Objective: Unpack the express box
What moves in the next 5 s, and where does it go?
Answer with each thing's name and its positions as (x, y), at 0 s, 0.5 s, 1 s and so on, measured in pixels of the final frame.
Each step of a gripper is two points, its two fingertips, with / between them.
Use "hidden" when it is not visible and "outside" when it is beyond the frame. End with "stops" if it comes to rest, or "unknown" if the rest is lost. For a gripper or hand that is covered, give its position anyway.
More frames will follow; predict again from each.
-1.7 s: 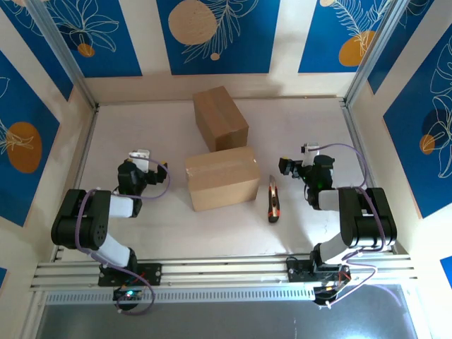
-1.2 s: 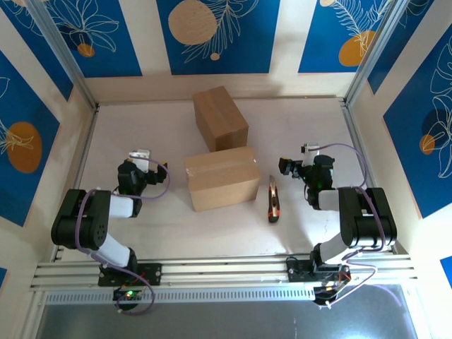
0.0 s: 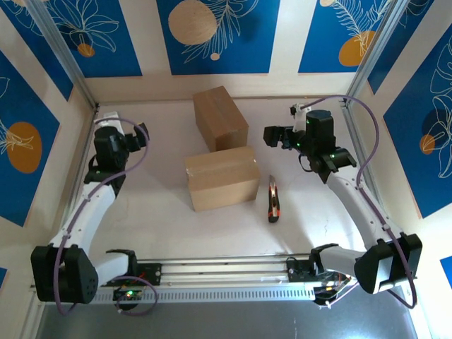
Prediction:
light brown taped cardboard box: (222, 179) (222, 179) (222, 179) (222, 178) (217, 177) (209, 174) stops
robot's left gripper: (112, 133)/(139, 126) (152, 142)/(173, 136) (162, 182)/(183, 177) (189, 184)/(208, 178) (185, 178)/(205, 172) (175, 163)/(195, 157) (171, 153)/(191, 147) (159, 183)/(173, 178) (165, 191)/(177, 185) (163, 189)/(177, 183) (150, 181)/(167, 175)
robot's right gripper: (269, 130)/(294, 128) (240, 148)/(261, 156) (250, 143)/(268, 150) (245, 147)/(260, 153) (234, 155)/(249, 159) (223, 168)/(240, 174) (234, 171)/(255, 181) (242, 147)/(259, 154) (221, 154)/(236, 157) (232, 151)/(251, 156) (265, 199)/(289, 204)

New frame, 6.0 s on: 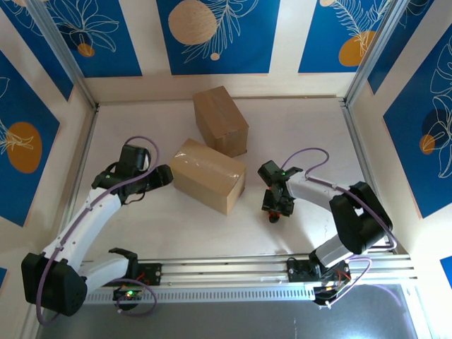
red and black utility knife: (273, 201) (275, 178) (269, 168) (257, 165) (247, 162) (251, 148) (257, 134) (258, 132) (258, 133) (257, 133) (243, 129)
robot's left gripper: (151, 182)/(168, 175) (161, 164)/(183, 162) (225, 158)/(239, 161) (239, 151)/(251, 153) (249, 151)/(251, 151) (252, 148)/(253, 149) (262, 119)/(263, 121) (264, 122)/(265, 123) (263, 120)/(263, 121) (262, 119)/(262, 121) (240, 116)/(247, 120)
robot's right gripper: (269, 209)/(281, 212) (273, 201)/(282, 203) (265, 173)/(273, 171) (254, 175)/(261, 173) (247, 175)/(254, 172) (247, 161)/(265, 154) (256, 158)/(257, 143) (252, 146)/(253, 136) (252, 138)/(252, 136) (252, 138)/(252, 135) (250, 131)/(252, 129)

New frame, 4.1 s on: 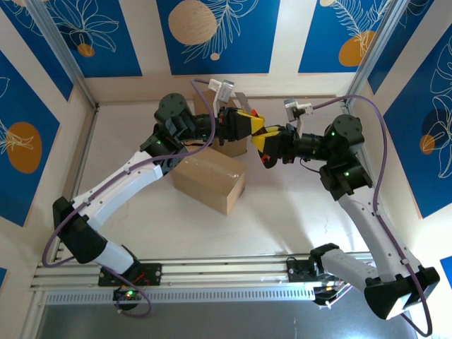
red and black utility knife: (258, 133) (257, 133) (238, 127) (216, 128) (208, 146) (204, 149) (205, 150) (203, 152) (200, 154) stops
robot's left gripper: (262, 120)/(263, 121) (262, 120)/(262, 121) (215, 116)/(227, 119) (157, 170)/(170, 164) (162, 175)/(175, 164) (167, 172)/(179, 160) (167, 171)/(178, 159) (165, 166)/(175, 155) stops
robot's right gripper: (252, 139)/(252, 136) (252, 138)/(252, 136) (247, 124)/(249, 122) (214, 135)/(217, 132) (207, 149)/(209, 145) (204, 154)/(207, 150) (207, 155)/(209, 151) (203, 158)/(205, 154) (203, 157)/(205, 153) (200, 159)/(203, 156) (199, 159)/(202, 155)

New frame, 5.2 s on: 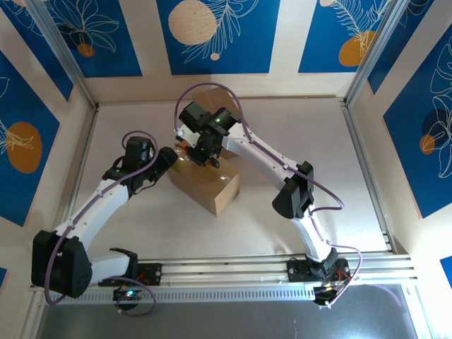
red and black utility knife: (198, 155) (198, 155) (199, 156) (200, 158) (200, 158) (201, 159) (202, 162) (205, 166) (210, 170) (216, 175) (223, 180)
robot's right gripper: (198, 160)/(201, 156) (199, 159)/(202, 156) (200, 160)/(203, 157) (201, 163)/(204, 159) (202, 164)/(205, 160) (204, 166)/(207, 162) (204, 168)/(207, 165) (208, 172)/(211, 169) (214, 176)/(217, 172) (220, 182)/(223, 178) (228, 186)/(231, 182)

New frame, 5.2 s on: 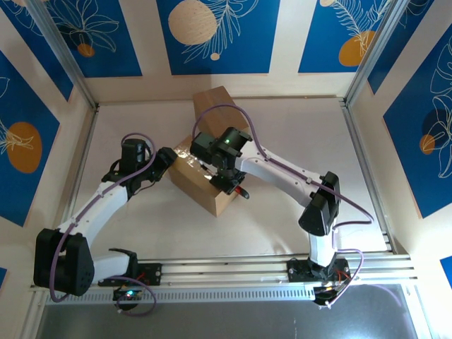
light brown taped cardboard box: (205, 176) (204, 175) (203, 173) (200, 171) (195, 168) (191, 165) (191, 165) (191, 167) (193, 172) (202, 176) (204, 177)
red and black utility knife: (226, 182) (234, 188) (238, 191) (238, 193) (246, 189) (258, 178) (254, 168) (244, 166) (241, 161) (249, 157) (262, 151)
robot's left gripper: (167, 167)/(175, 156) (167, 166)/(175, 156) (165, 164)/(173, 153) (161, 162)/(170, 151) (155, 157)/(164, 147) (150, 149)/(162, 136) (136, 129)/(145, 124) (144, 142)/(152, 139) (148, 159)/(156, 155) (157, 176)/(165, 173) (126, 160)/(143, 153)
robot's right gripper: (231, 188)/(234, 184) (238, 194)/(241, 190) (242, 197)/(246, 194) (241, 198)/(245, 195) (246, 203)/(250, 199) (264, 180)/(269, 178) (249, 173)/(254, 174) (236, 176)/(240, 177) (235, 165)/(240, 166) (245, 162)/(250, 163) (267, 150)/(271, 151)

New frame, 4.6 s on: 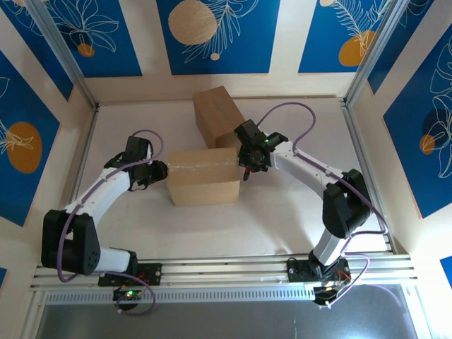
red and black utility knife: (251, 157) (265, 150) (249, 157) (238, 162) (236, 162) (237, 161) (237, 160) stops
robot's left gripper: (157, 177)/(165, 173) (125, 144)/(145, 137) (202, 143)/(215, 149) (224, 140)/(233, 150) (230, 138)/(233, 143) (233, 138)/(233, 139) stops
robot's right gripper: (248, 161)/(252, 162) (257, 155)/(261, 154) (236, 170)/(237, 168) (231, 169)/(232, 168) (230, 170)/(230, 169) (231, 167)/(231, 165) (230, 163)/(230, 161) (228, 156)/(228, 153) (229, 161)/(229, 158) stops

